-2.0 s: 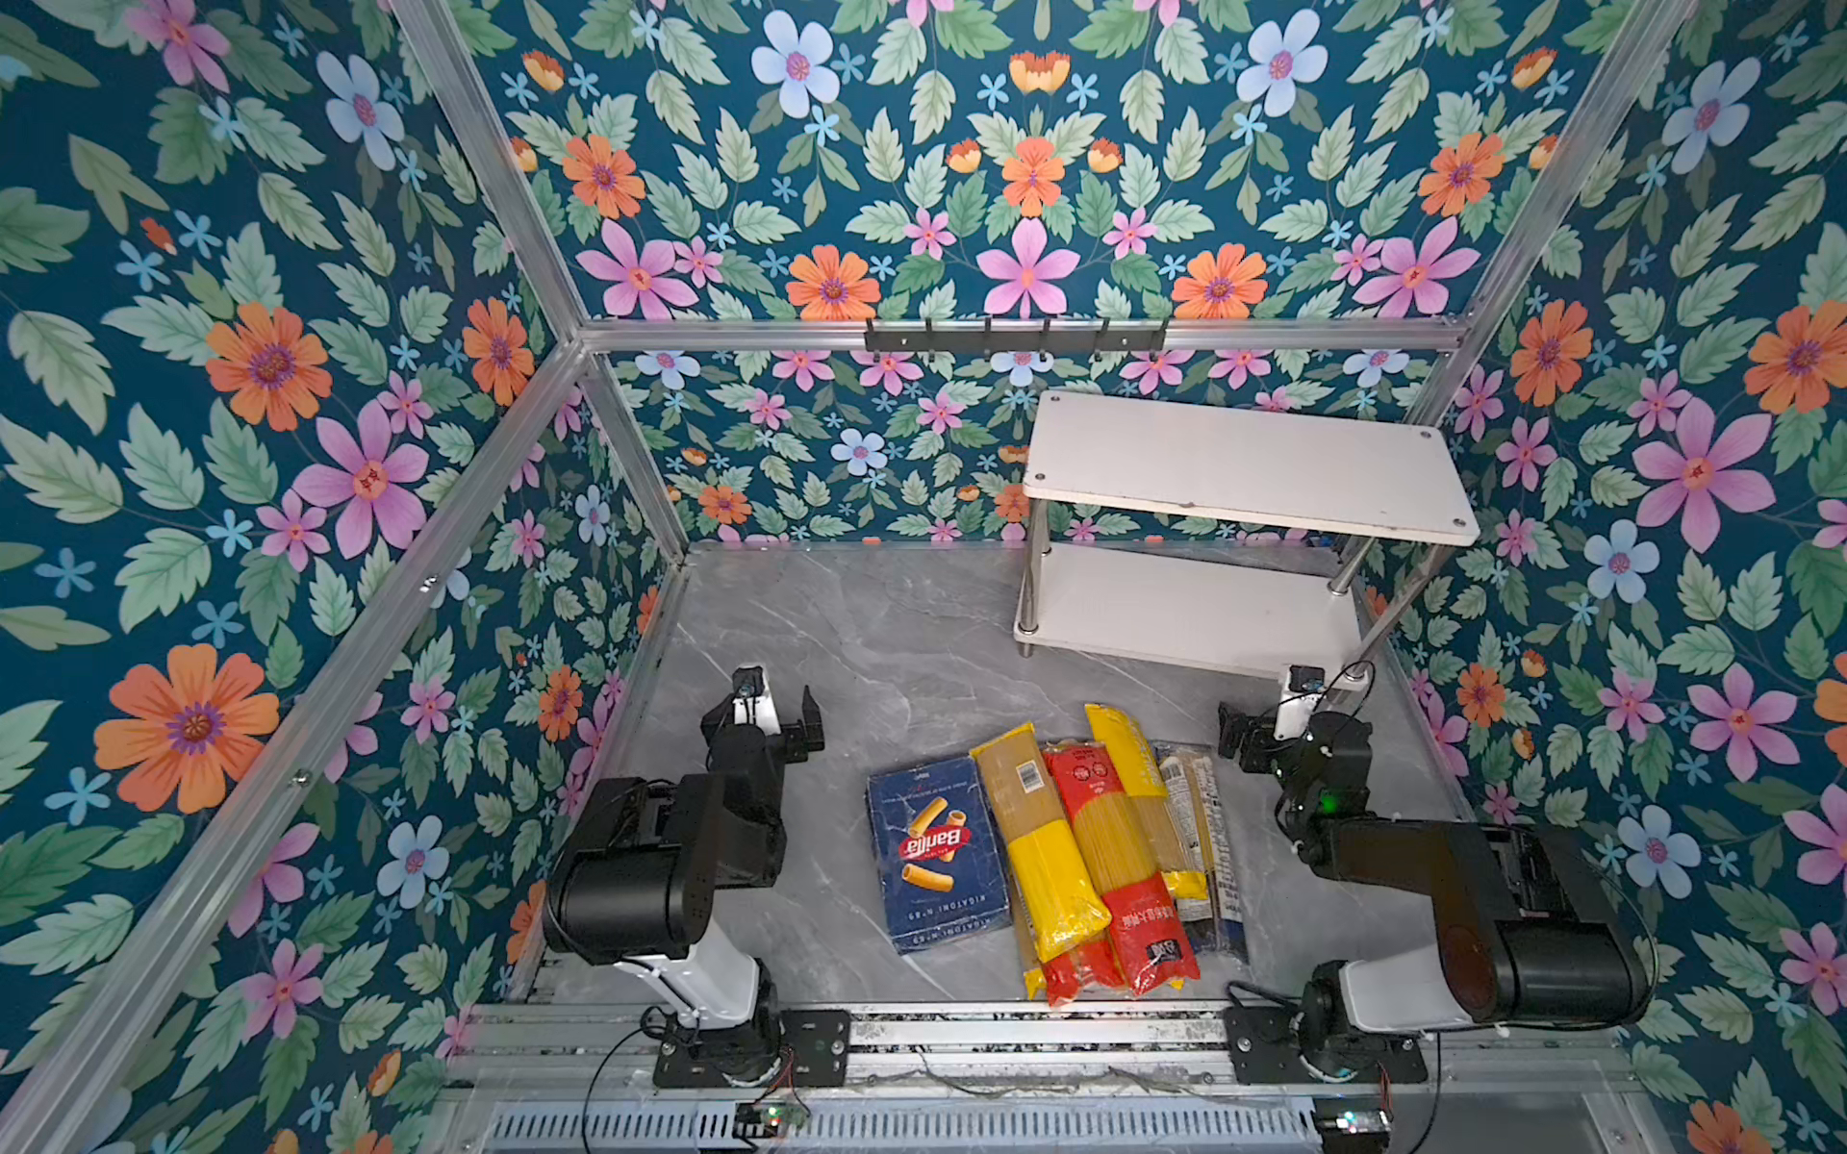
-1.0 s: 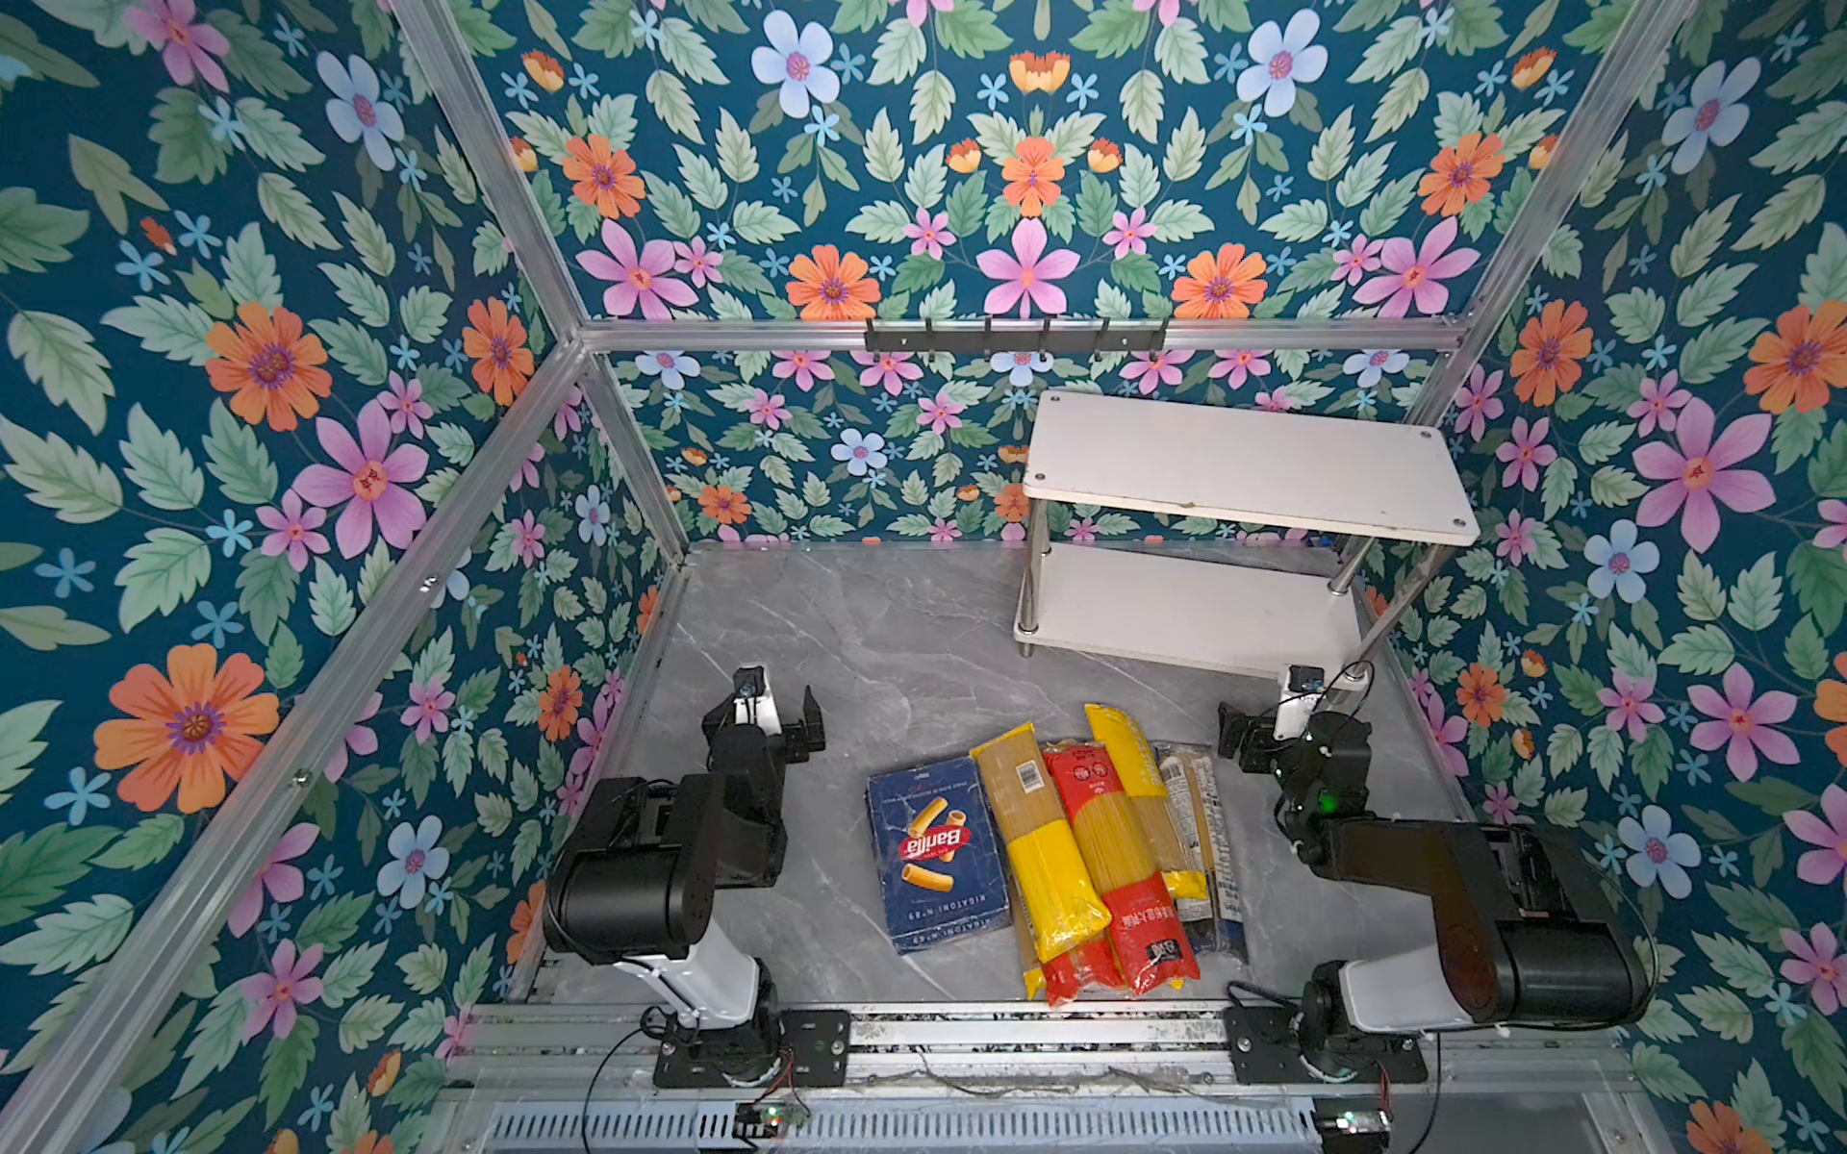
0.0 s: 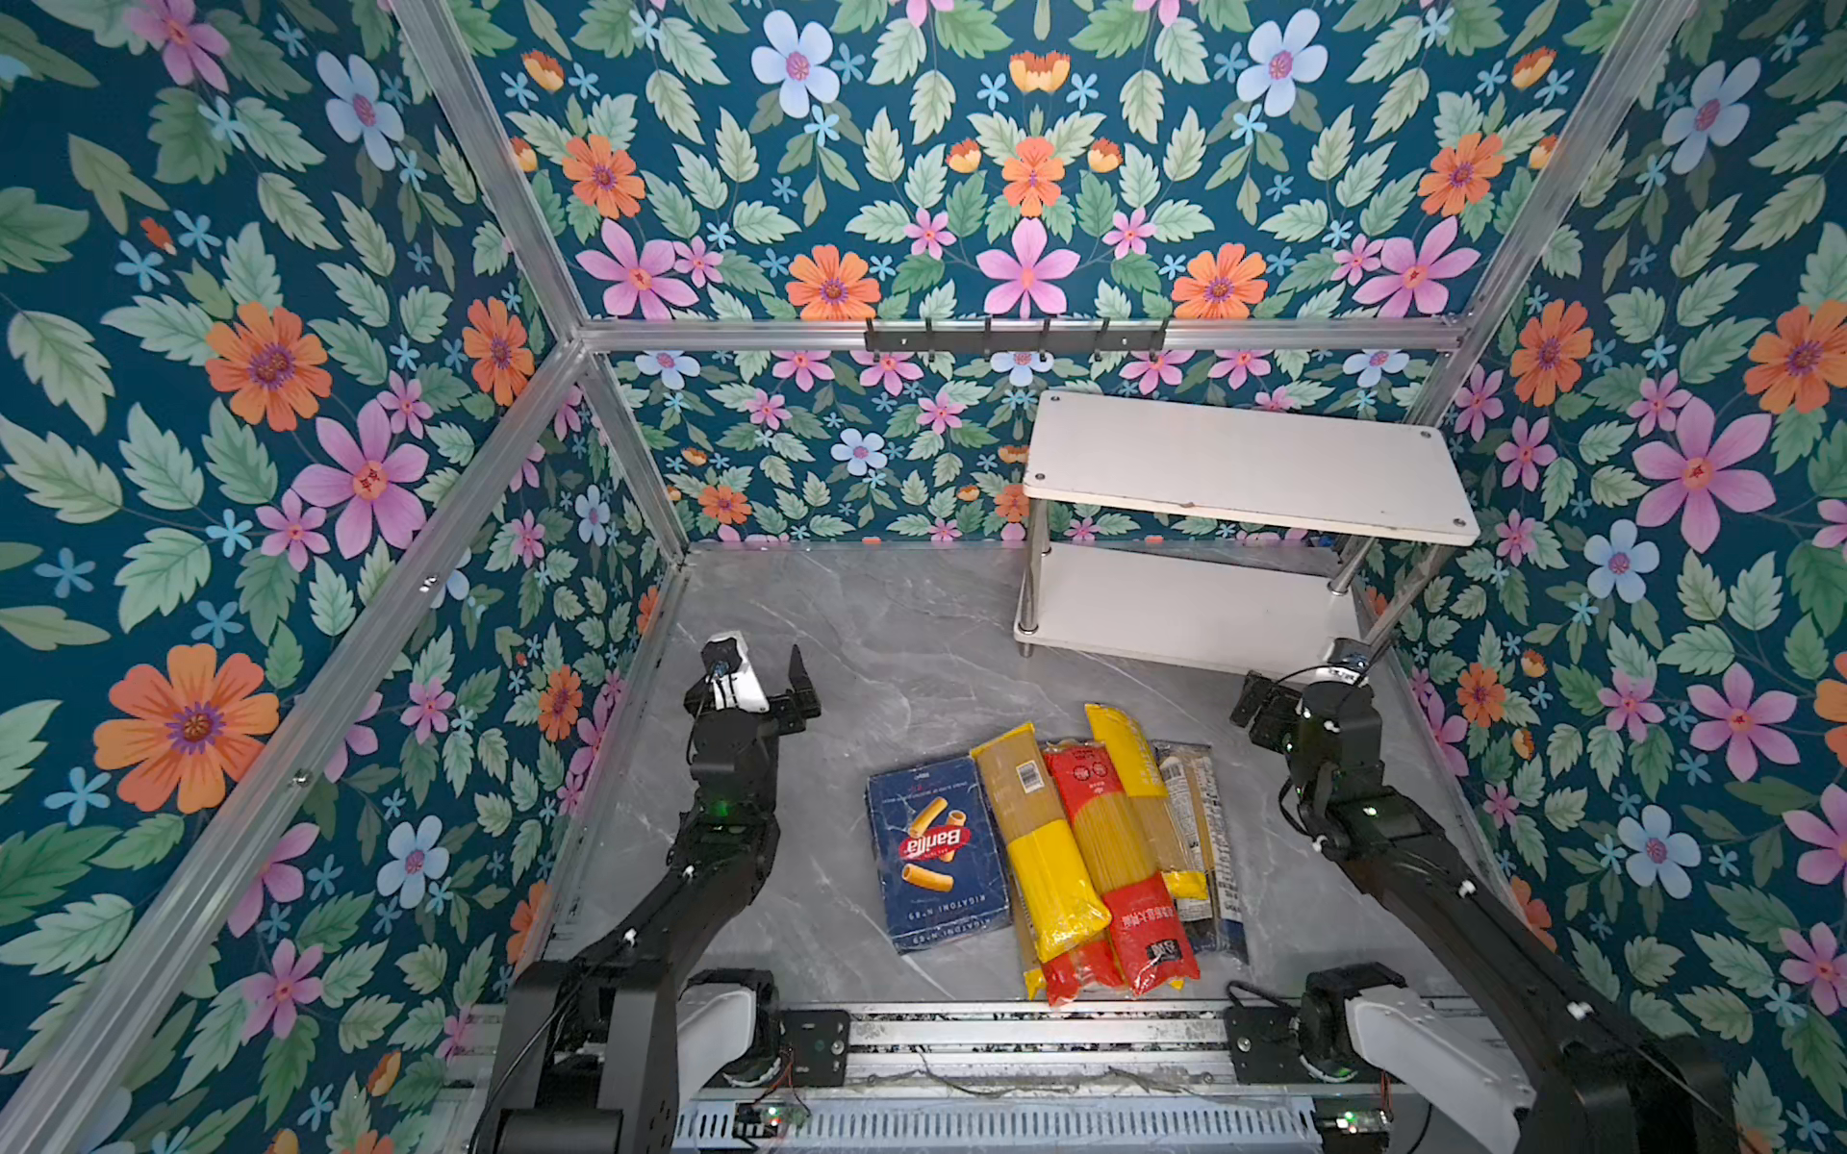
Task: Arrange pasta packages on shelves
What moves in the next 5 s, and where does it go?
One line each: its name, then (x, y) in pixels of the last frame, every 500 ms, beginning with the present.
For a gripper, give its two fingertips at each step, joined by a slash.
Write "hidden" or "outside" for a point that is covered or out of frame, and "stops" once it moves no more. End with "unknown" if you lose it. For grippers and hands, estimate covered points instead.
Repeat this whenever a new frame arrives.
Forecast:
yellow spaghetti bag with barcode: (1039, 840) (1039, 840) (1039, 840) (1039, 840) (1039, 840) (1039, 840) (1042, 837) (1079, 828) (1135, 762) (1141, 700) (1119, 649)
robot's left gripper: (719, 663)/(791, 649) (825, 674)/(893, 672) (824, 704)/(893, 701) (817, 708)/(889, 704) (793, 728)/(871, 716) (777, 743)/(851, 726) (776, 744)/(850, 726) (779, 743)/(851, 724) (795, 736)/(864, 717) (808, 723)/(875, 705) (815, 704)/(882, 688)
robot's right gripper: (1250, 678)/(1324, 705) (1204, 717)/(1270, 740) (1107, 802)/(1176, 791) (1049, 855)/(1120, 828) (1032, 886)/(1103, 853) (1023, 888)/(1089, 855) (1049, 880)/(1074, 868) (1077, 862)/(1103, 855) (1142, 795)/(1166, 799) (1123, 725)/(1142, 734) (1104, 677)/(1119, 687)

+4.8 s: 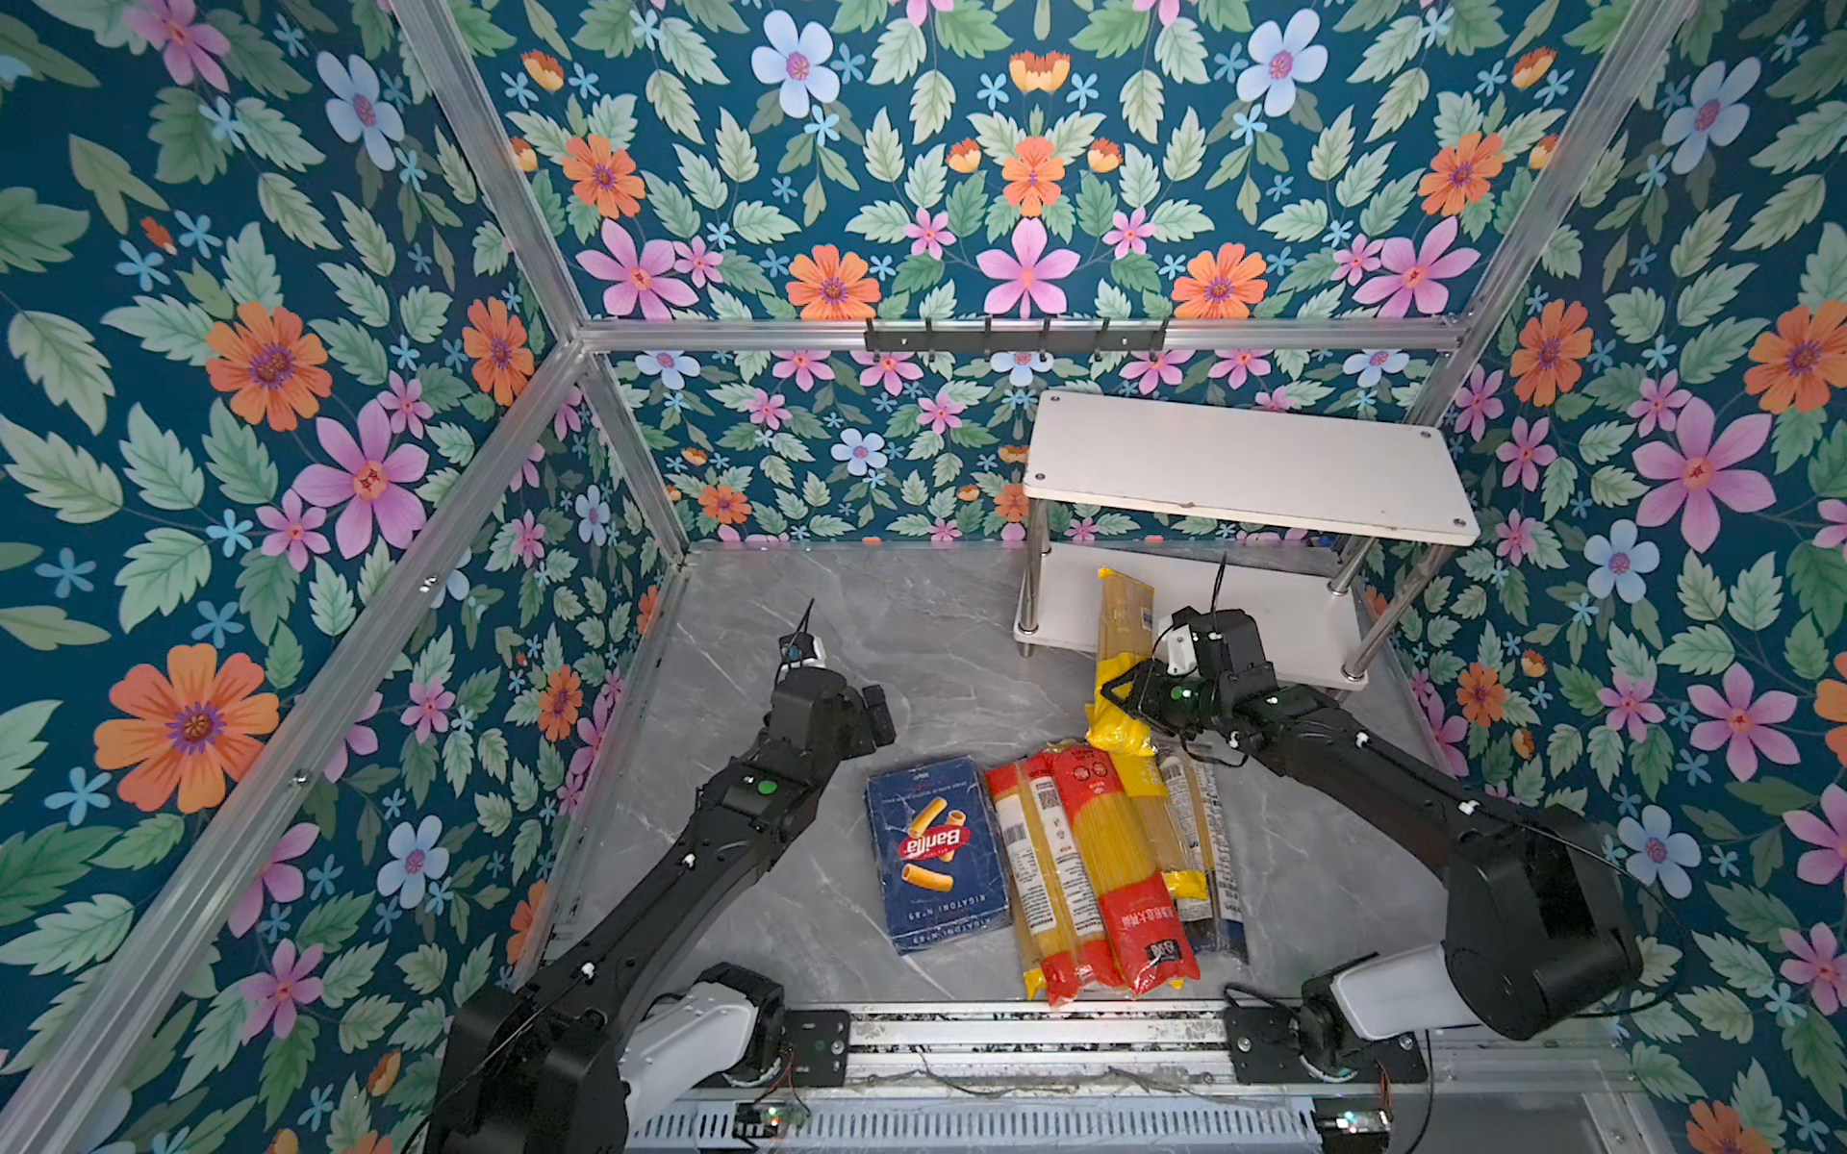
yellow spaghetti bag with barcode: (1123, 661) (1114, 620) (1093, 609) (1072, 598) stops
robot's left gripper: (812, 710)/(879, 694) (820, 686)/(887, 672) (821, 674)/(888, 661) (819, 672)/(888, 660) (818, 676)/(886, 664) (822, 693)/(889, 679) (878, 716)/(944, 712) (931, 744)/(998, 750) (924, 735)/(1002, 742) (895, 746)/(974, 751) (895, 748)/(974, 755)
robot's right gripper: (1106, 687)/(1122, 697) (1099, 645)/(1112, 656) (1092, 625)/(1103, 637) (1076, 596)/(1093, 617) (1084, 599)/(1104, 625) (1102, 650)/(1124, 677) (1086, 723)/(1122, 736) (1123, 798)/(1168, 808) (1113, 884)/(1164, 881) (1114, 908)/(1167, 905) (1109, 909)/(1139, 908)

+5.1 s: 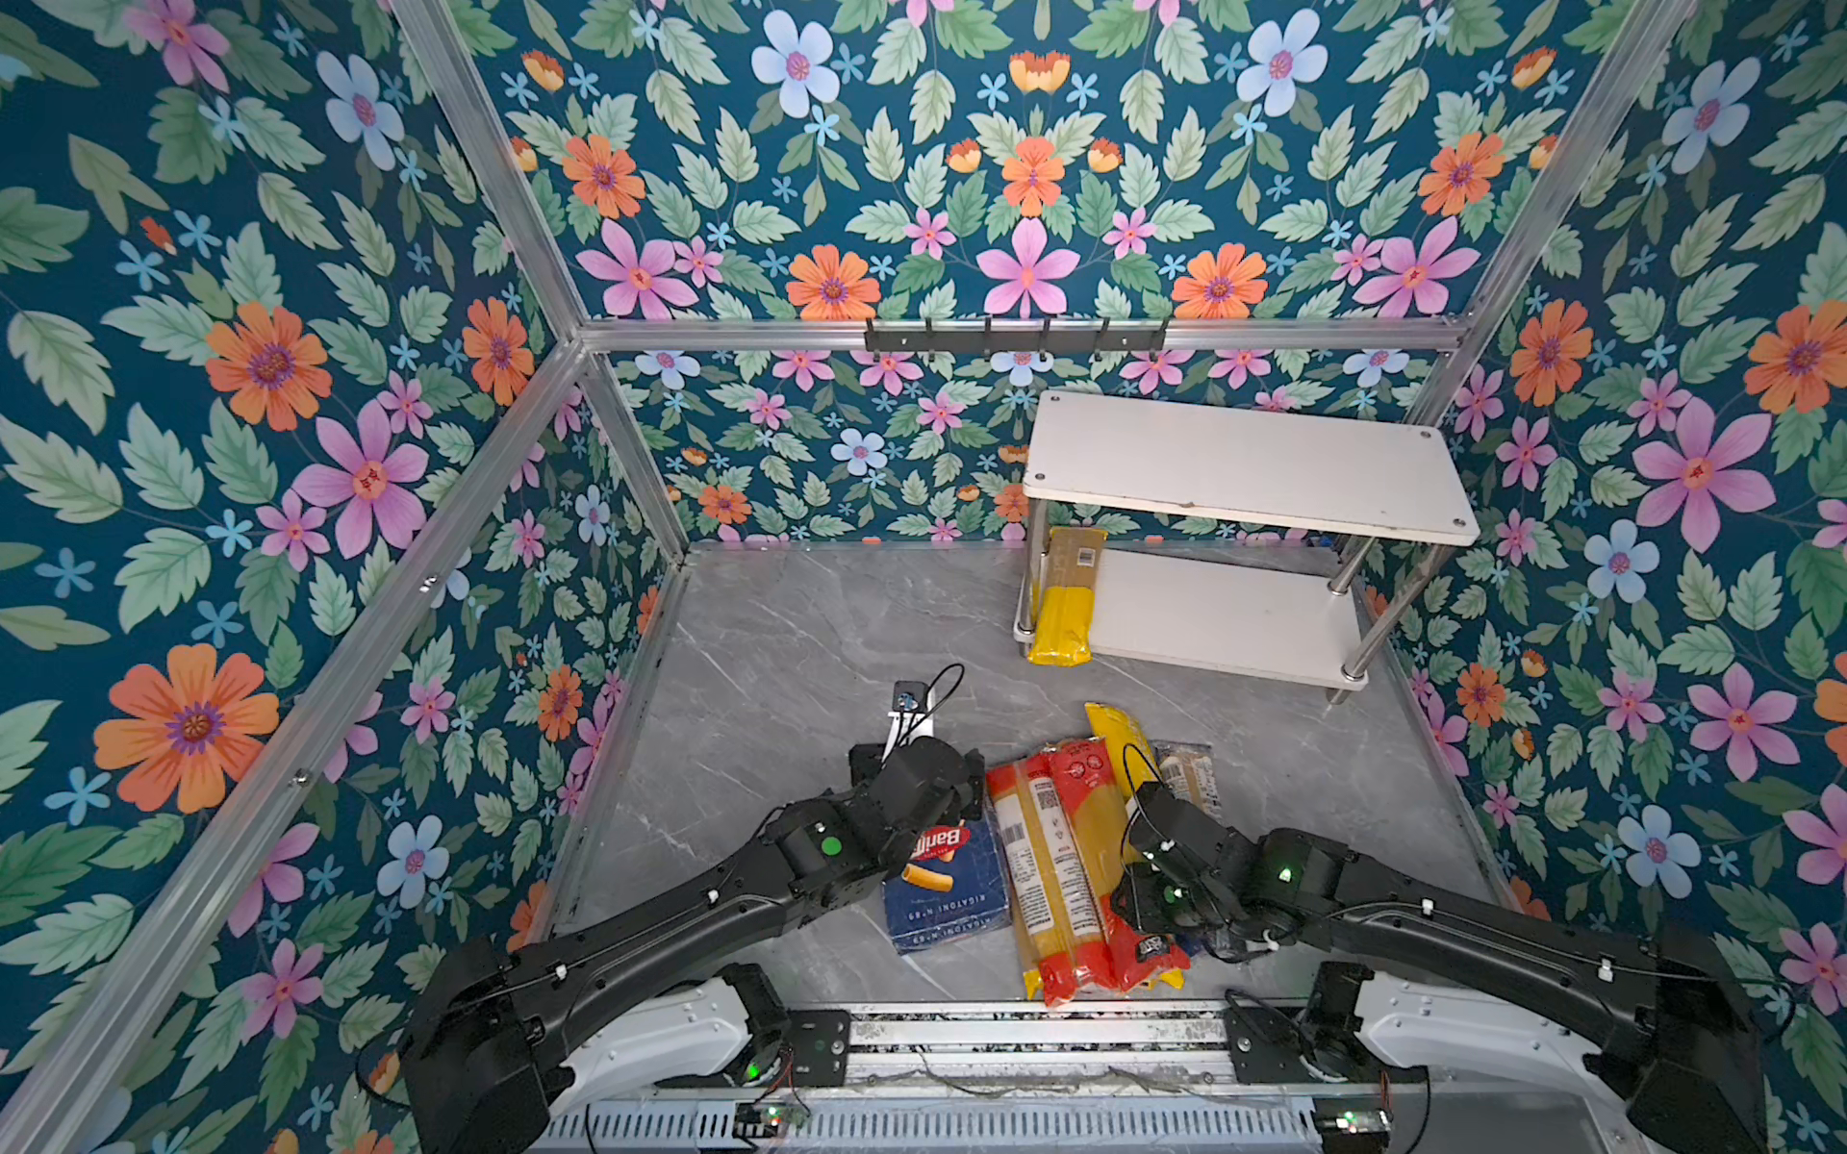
red spaghetti bag with clear window: (1111, 863) (1138, 835) (1174, 778) (1184, 711) (1173, 652) (1159, 611) (1141, 603) stops
robot's left gripper: (895, 748)/(974, 756) (896, 745)/(975, 754) (899, 740)/(978, 748) (901, 733)/(980, 744) (904, 720)/(983, 733) (911, 695)/(992, 710) (911, 688)/(991, 705) (909, 688)/(988, 706) (898, 701)/(979, 716) (901, 707)/(981, 721) (888, 725)/(968, 733)
robot's right gripper: (1114, 904)/(1134, 903) (1135, 881)/(1153, 882) (1162, 811)/(1178, 817) (1169, 734)/(1184, 742) (1160, 682)/(1172, 691) (1150, 637)/(1157, 648) (1138, 614)/(1145, 624) (1126, 599)/(1149, 634) (1142, 640)/(1170, 674) (1145, 715)/(1187, 739) (1131, 807)/(1180, 819)

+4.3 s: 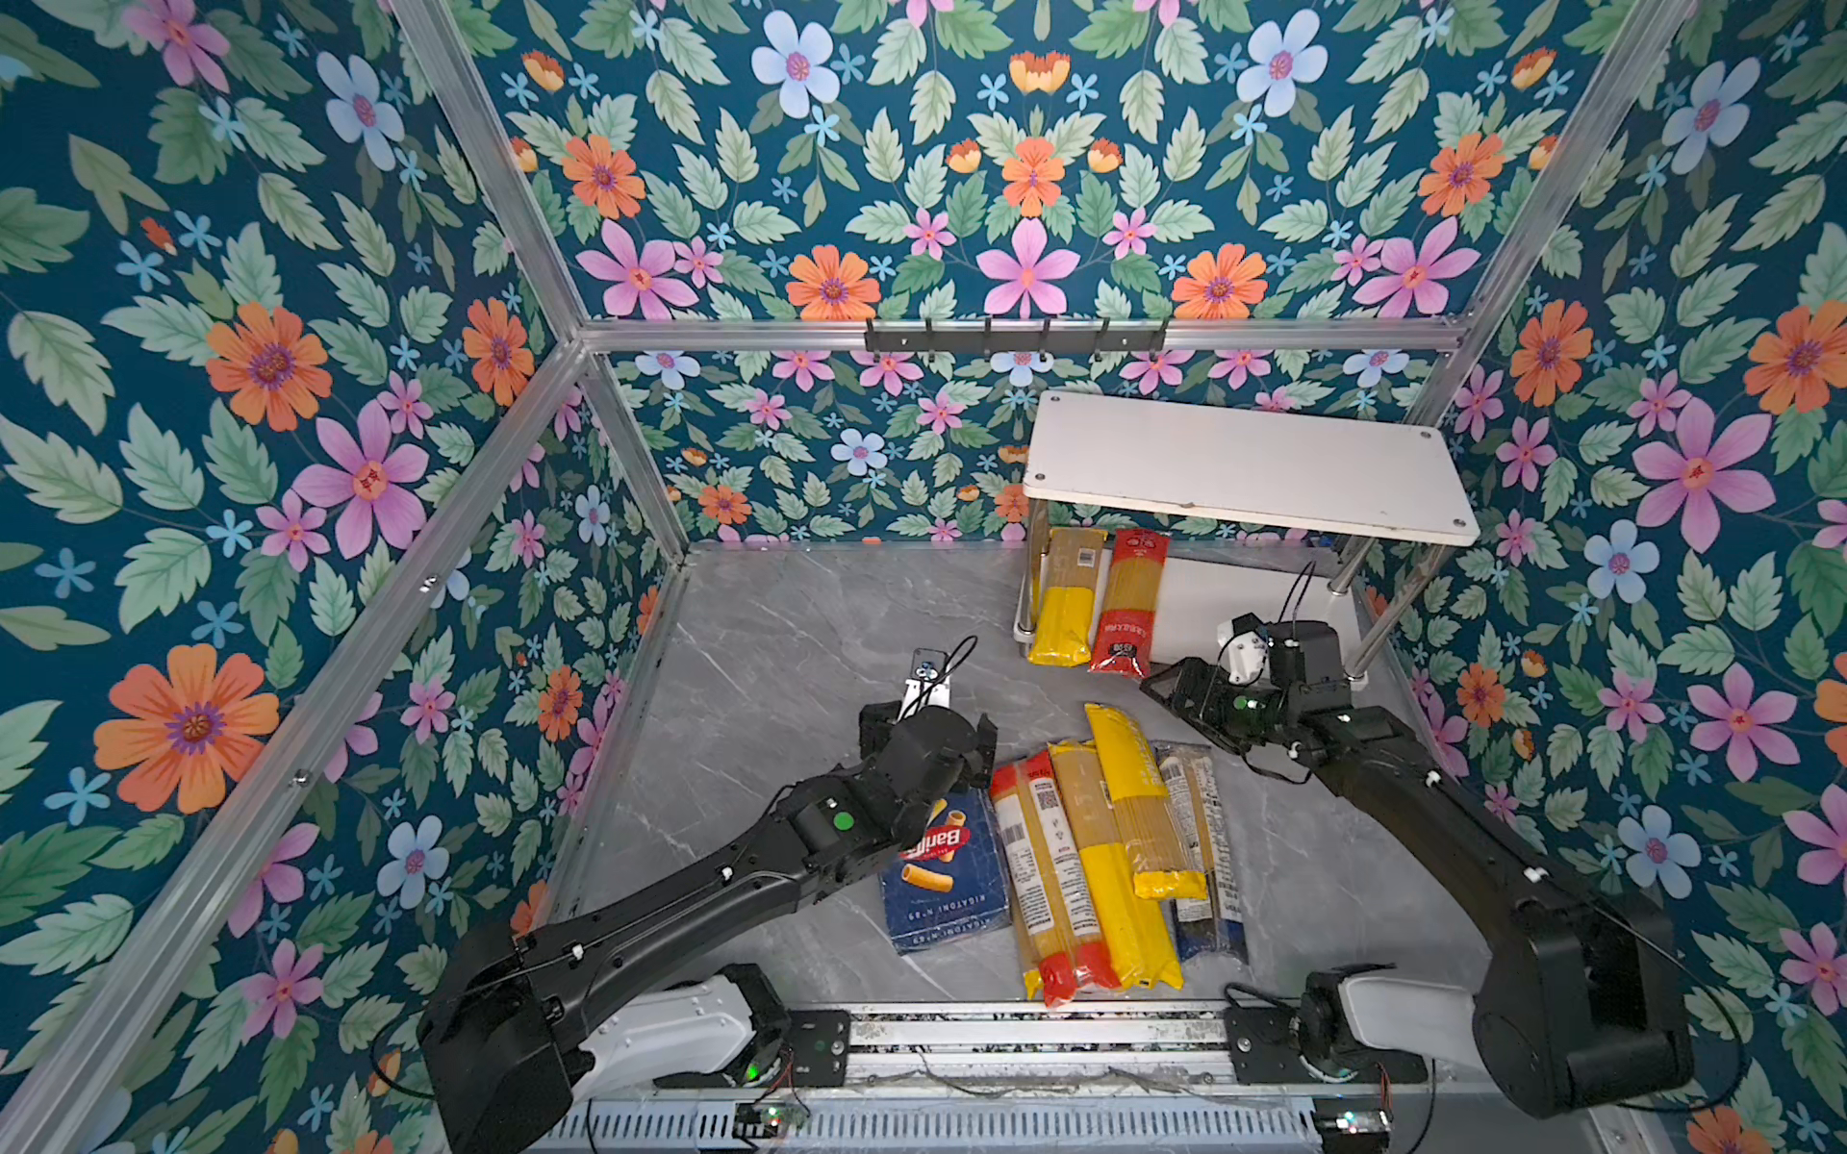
yellow-ended spaghetti bag: (1146, 802) (1146, 802) (1146, 802) (1146, 802) (1135, 797) (1135, 796) (1152, 799) (1175, 791) (1198, 758) (1208, 701) (1198, 635)
robot's left gripper: (902, 706)/(982, 720) (892, 717)/(973, 727) (882, 738)/(962, 743) (885, 746)/(963, 752) (884, 745)/(962, 752) (883, 741)/(962, 748) (877, 738)/(957, 744) (880, 735)/(960, 741) (887, 734)/(966, 741) (896, 733)/(974, 744) (895, 710)/(972, 722)
robot's right gripper: (1143, 685)/(1182, 712) (1141, 780)/(1188, 798) (1110, 839)/(1162, 848) (1119, 839)/(1179, 847) (1112, 845)/(1170, 853) (1130, 843)/(1155, 847) (1139, 848)/(1164, 852) (1169, 834)/(1192, 842) (1185, 802)/(1207, 811) (1200, 735)/(1222, 745) (1191, 661)/(1210, 671)

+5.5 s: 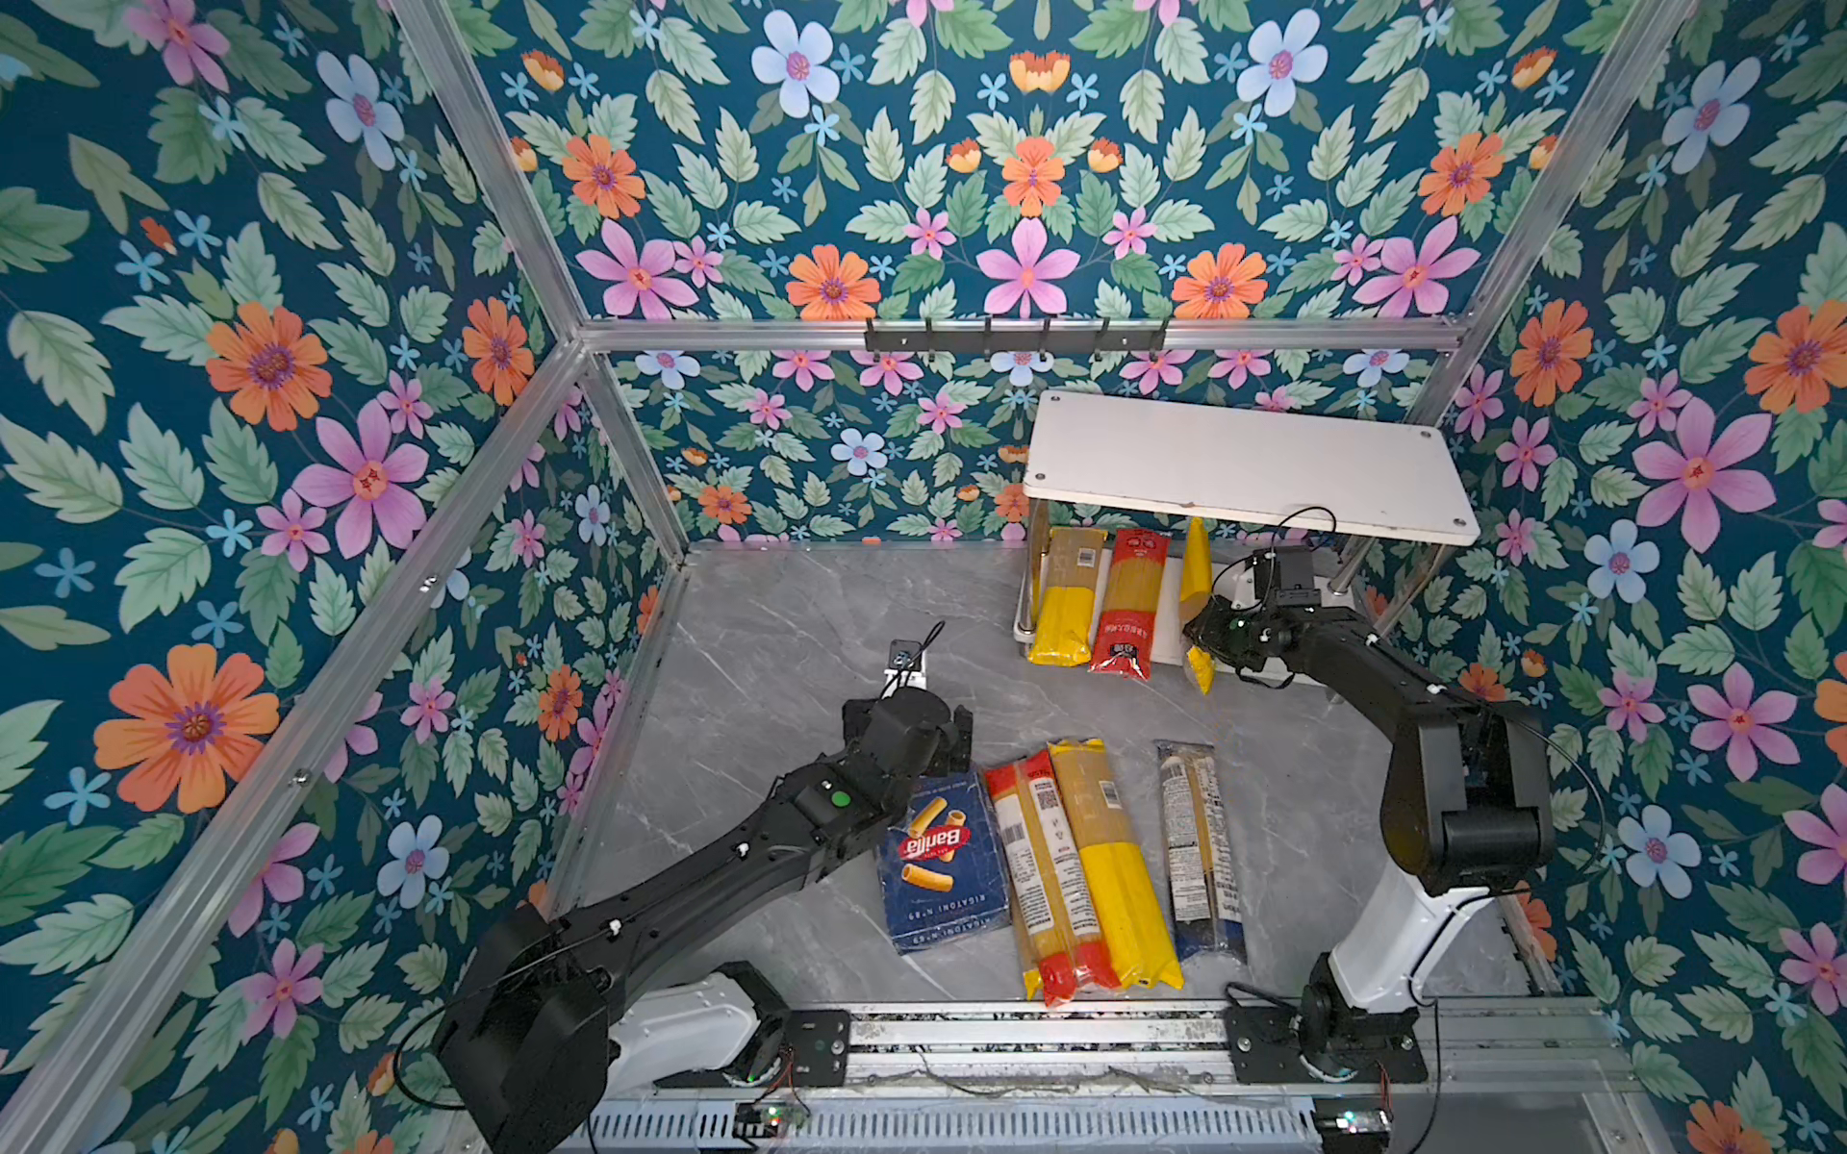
clear and dark blue spaghetti bag: (1201, 848) (1201, 848) (1201, 848) (1201, 848) (1201, 848) (1200, 848) (1199, 845) (1206, 826) (1222, 794) (1251, 733) (1242, 659)
robot's left gripper: (882, 703)/(958, 711) (881, 700)/(958, 709) (868, 706)/(946, 711) (898, 731)/(973, 740) (906, 746)/(980, 754) (907, 754)/(981, 762) (902, 754)/(977, 762) (898, 750)/(973, 757) (898, 745)/(973, 751) (902, 733)/(978, 742) (898, 715)/(976, 727)
robot's right gripper: (1190, 628)/(1207, 638) (1180, 615)/(1222, 638) (1189, 662)/(1234, 688) (1144, 795)/(1215, 813) (1172, 876)/(1249, 902) (1168, 896)/(1246, 922) (1181, 906)/(1227, 920) (1185, 884)/(1209, 892) (1206, 847)/(1231, 855) (1238, 783)/(1263, 791) (1224, 693)/(1248, 698)

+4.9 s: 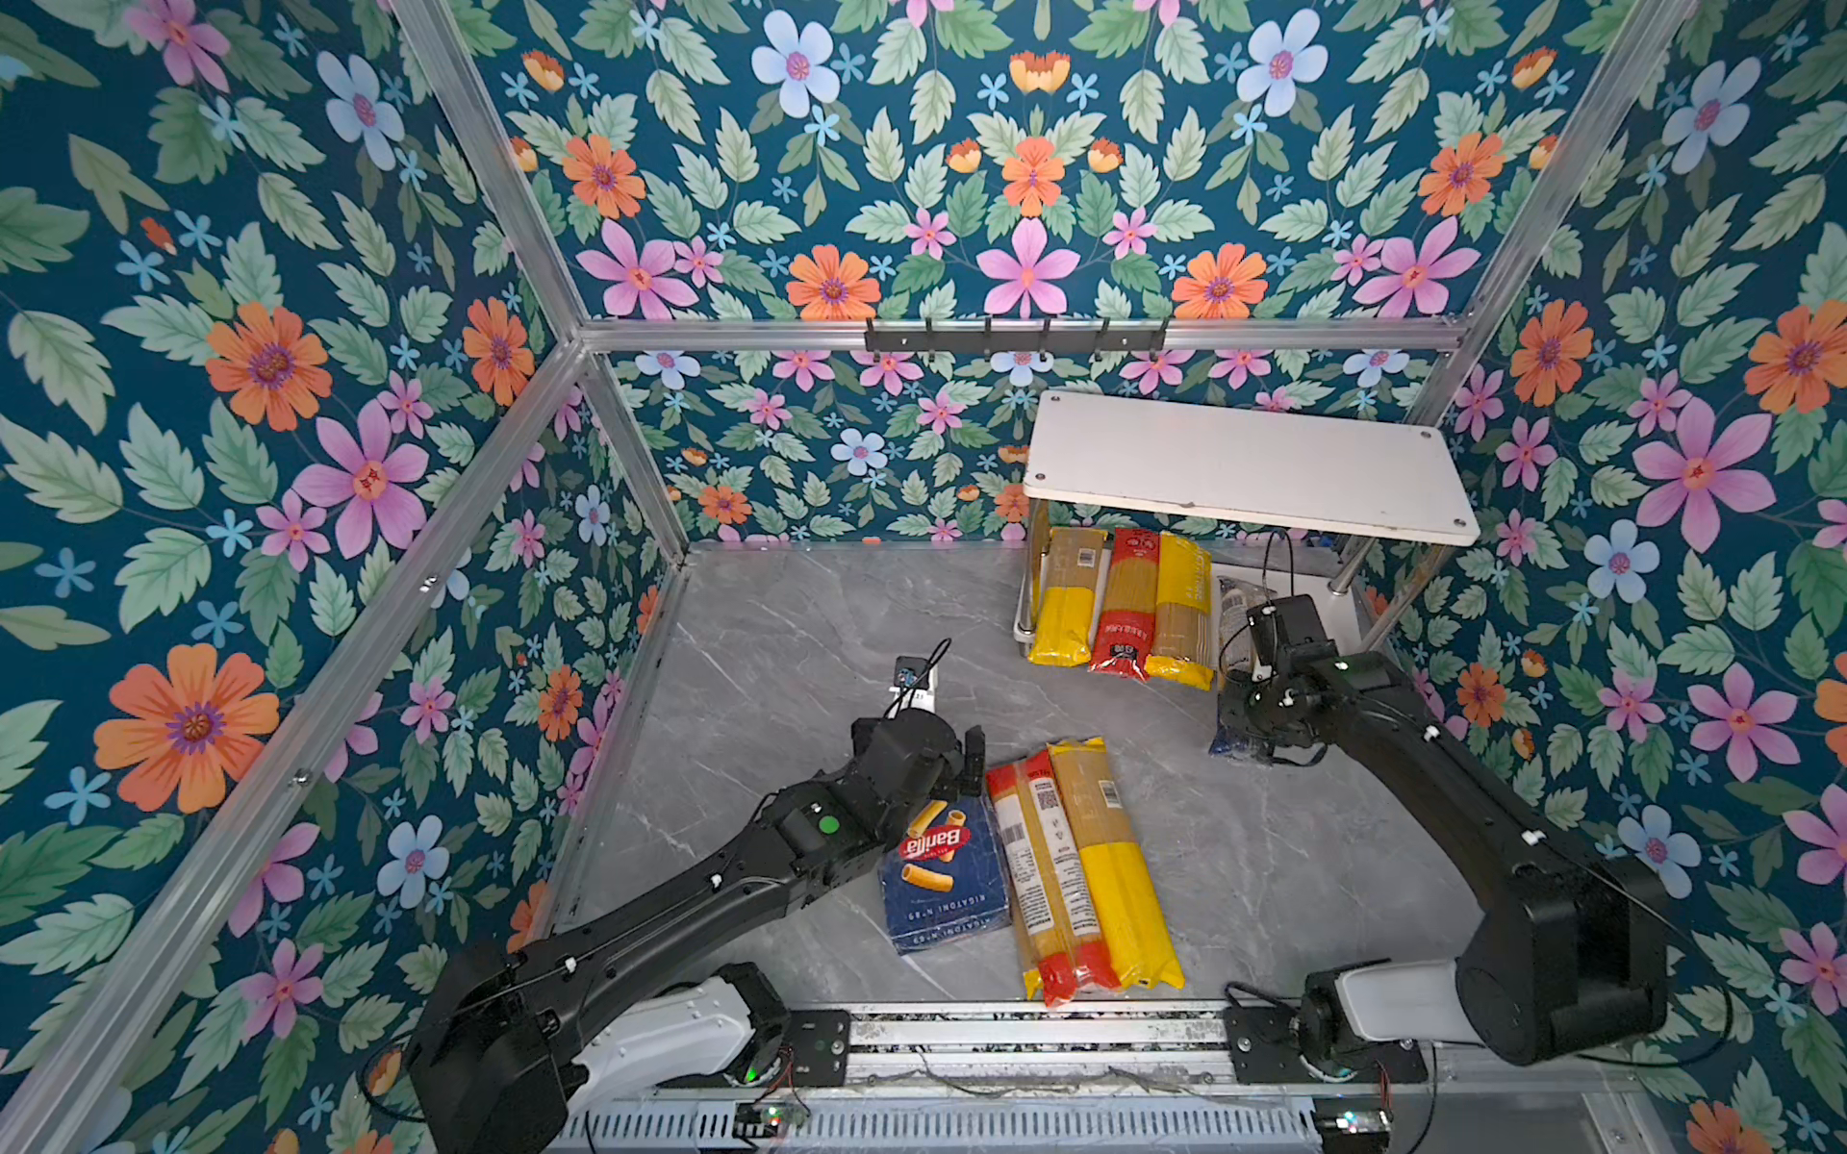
clear and dark blue spaghetti bag: (1244, 669) (1237, 631) stops
red spaghetti bag with white label: (1050, 877) (1050, 877) (1050, 877) (1050, 877) (1050, 877) (1050, 877) (1050, 877) (1050, 877) (1050, 877) (1073, 865) (1171, 822)
robot's left gripper: (899, 722)/(977, 732) (889, 707)/(967, 719) (880, 698)/(958, 708) (880, 696)/(958, 706) (867, 712)/(946, 720) (864, 735)/(942, 740) (891, 758)/(963, 771) (905, 753)/(974, 774) (933, 705)/(1006, 728) (991, 634)/(1061, 657) (1016, 631)/(1083, 652)
robot's right gripper: (1229, 712)/(1253, 719) (1235, 670)/(1257, 675) (1234, 644)/(1255, 649) (1221, 634)/(1281, 649) (1229, 676)/(1291, 696) (1147, 760)/(1213, 764) (1074, 852)/(1141, 838) (1043, 911)/(1109, 891) (1029, 926)/(1092, 906) (1065, 916)/(1092, 909) (1164, 854)/(1189, 856)

